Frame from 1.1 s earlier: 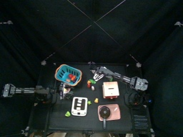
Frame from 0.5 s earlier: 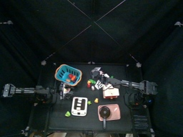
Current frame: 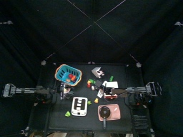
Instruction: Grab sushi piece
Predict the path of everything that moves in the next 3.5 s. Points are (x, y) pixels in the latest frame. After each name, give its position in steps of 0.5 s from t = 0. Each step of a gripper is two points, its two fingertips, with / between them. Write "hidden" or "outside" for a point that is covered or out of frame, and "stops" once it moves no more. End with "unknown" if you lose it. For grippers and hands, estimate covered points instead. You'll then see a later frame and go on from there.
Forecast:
left gripper: (73, 95)/(74, 88) (73, 98)/(73, 92) stops
right gripper: (95, 93)/(98, 86) (91, 97)/(92, 91) (86, 100)/(87, 93) (84, 101)/(84, 94) (83, 101)/(83, 95) (82, 102)/(83, 96) stops

